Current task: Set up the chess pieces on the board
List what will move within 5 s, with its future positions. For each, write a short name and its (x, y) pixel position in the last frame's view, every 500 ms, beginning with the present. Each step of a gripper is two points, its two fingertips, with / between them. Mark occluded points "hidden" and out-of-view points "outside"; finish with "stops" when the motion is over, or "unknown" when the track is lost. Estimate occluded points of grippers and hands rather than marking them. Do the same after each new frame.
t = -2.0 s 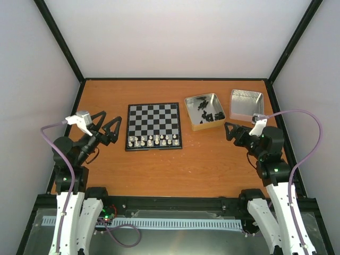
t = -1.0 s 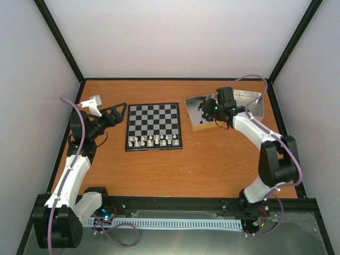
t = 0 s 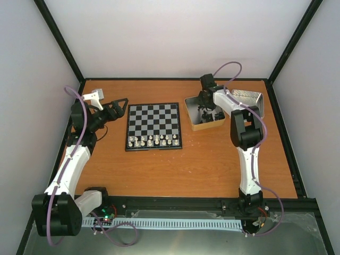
black chess pawn: (204, 112) hidden hidden hidden hidden (179, 101) (174, 103) (171, 103) (167, 102) (171, 107) (171, 109)
robot's left gripper: (115, 103)/(128, 100) (116, 104)/(128, 100) (117, 105)/(129, 101) (117, 109)/(130, 105) (138, 112)/(149, 110) (163, 107)/(172, 108) (168, 105)/(173, 107) (170, 106)/(172, 107) (170, 107)/(171, 108) (171, 111)/(172, 114) (171, 113)/(172, 115)
robot's right gripper: (201, 102)/(208, 105) (203, 109)/(208, 110) (204, 112)/(205, 112) (203, 111)/(204, 111) (195, 99)/(196, 99) (181, 100)/(182, 101) (171, 102)/(172, 103) (169, 103)/(170, 104) (167, 102)/(169, 105) (170, 104)/(173, 107) (171, 108)/(174, 109)

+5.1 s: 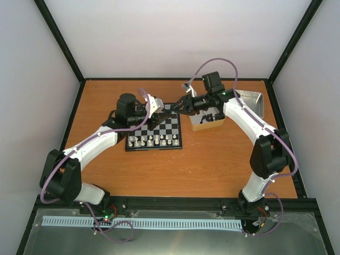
robot's left gripper: (171, 113)/(172, 115) (170, 112)/(171, 116) (143, 110)/(156, 116) (117, 116)/(133, 112) (119, 119)/(135, 115) (120, 120)/(135, 116) (120, 120)/(136, 116) (122, 117)/(138, 115) (130, 113)/(145, 114) (133, 110)/(147, 110) (136, 109)/(149, 110)
robot's right gripper: (171, 109)/(174, 111) (170, 110)/(170, 110) (171, 107)/(171, 107) (174, 107)/(175, 107) (172, 108)/(173, 108) (172, 108)/(174, 108) (172, 111)/(176, 110) (175, 102)/(183, 102) (205, 112)/(213, 113) (200, 115)/(208, 115) (201, 116)/(205, 117)

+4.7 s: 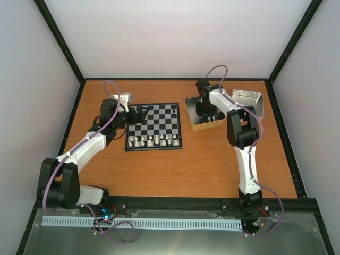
black chess piece: (202, 117) (201, 117) (199, 117) (198, 116) hidden (191, 106) (186, 108) (177, 107) (174, 107) (159, 116) (118, 141)
robot's left gripper: (135, 109)/(148, 109) (136, 110)/(149, 110) (137, 110)/(149, 110) (137, 111)/(150, 111) (137, 111)/(150, 111) (140, 110)/(153, 111) (163, 102)/(171, 105) (173, 107)/(177, 108) stops
robot's right gripper: (201, 116)/(207, 116) (201, 116)/(205, 116) (198, 110)/(203, 110) (195, 115)/(201, 117) (199, 116)/(202, 117) (196, 111)/(198, 111) (187, 106)/(188, 108) (178, 105)/(179, 108) (175, 106)/(176, 108) stops

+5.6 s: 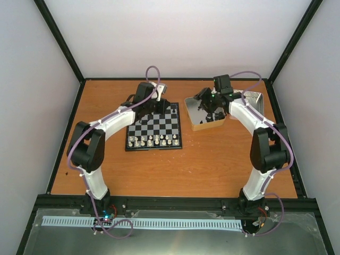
robot's left gripper: (169, 104)/(170, 104) (167, 110)/(168, 110) (167, 111)/(168, 111) (166, 109)/(171, 109) (163, 104)/(168, 104) (148, 102)/(156, 102) stops
robot's right gripper: (194, 97)/(200, 105) (207, 104)/(216, 108) (207, 107)/(217, 111) (208, 106)/(217, 110) (207, 109)/(216, 112) (204, 105)/(211, 107) (201, 104)/(208, 106) (202, 105)/(209, 107) (203, 107)/(210, 108) (205, 108)/(211, 110) (208, 105)/(213, 106)

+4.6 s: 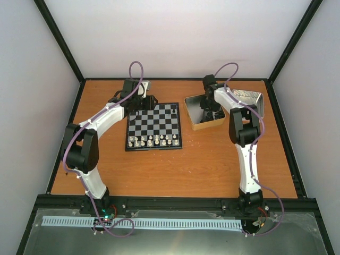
black chess pawn: hidden hidden hidden (205, 109) (200, 109) (194, 112) (188, 115) (186, 113) (185, 113) (184, 113) hidden
robot's left gripper: (150, 102)/(157, 102) (150, 102)/(157, 102) (150, 102)/(157, 102) (150, 102)/(158, 102) (156, 103)/(164, 104) (180, 110)/(187, 113) (184, 113)/(188, 115) (185, 115)/(188, 116) (185, 114)/(187, 115) (186, 114)/(186, 114) (178, 117)/(178, 117)
robot's right gripper: (205, 108)/(211, 110) (208, 105)/(213, 106) (208, 108)/(213, 110) (209, 109)/(211, 110) (204, 107)/(205, 108) (195, 111)/(196, 112) (189, 113)/(190, 115) (186, 110)/(187, 112) (186, 111)/(187, 113) (186, 112)/(187, 113) (189, 105)/(192, 112)

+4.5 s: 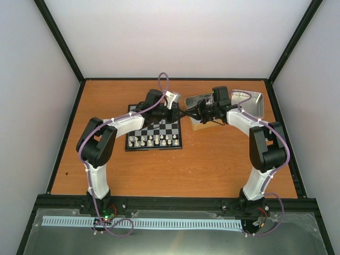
black chess pawn: (184, 113) hidden hidden hidden hidden hidden hidden (163, 112) stops
robot's left gripper: (186, 114)/(186, 114) (179, 116)/(180, 117) (165, 109)/(166, 109) (159, 112)/(159, 113) (160, 113)/(161, 114) (159, 113)/(161, 114) (159, 112)/(163, 113) (156, 104)/(161, 105) (144, 103)/(154, 105) (146, 108)/(156, 109) (147, 104)/(157, 105)
robot's right gripper: (186, 111)/(187, 113) (187, 106)/(191, 113) (197, 108)/(203, 113) (199, 106)/(205, 112) (199, 105)/(205, 110) (199, 106)/(205, 111) (199, 106)/(206, 111) (202, 103)/(209, 108) (206, 101)/(213, 104) (204, 101)/(210, 104) (206, 103)/(208, 104)

